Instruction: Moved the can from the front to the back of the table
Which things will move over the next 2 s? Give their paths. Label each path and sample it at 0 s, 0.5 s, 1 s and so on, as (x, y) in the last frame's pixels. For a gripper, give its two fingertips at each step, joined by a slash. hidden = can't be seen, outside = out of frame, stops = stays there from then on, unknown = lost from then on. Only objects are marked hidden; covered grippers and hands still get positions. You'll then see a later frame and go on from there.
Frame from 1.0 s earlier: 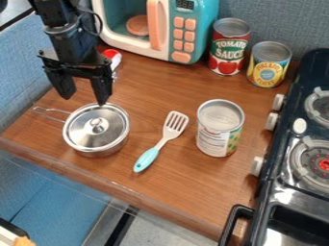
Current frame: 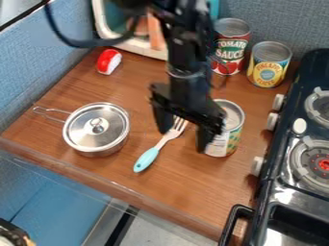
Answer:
white and green can: (220, 128) (220, 128) (225, 122) (218, 100) (215, 87)
black robot gripper: (163, 133)/(200, 152) (174, 153)/(211, 167) (192, 144)/(229, 154) (188, 127)/(224, 132) (188, 114)/(222, 117)

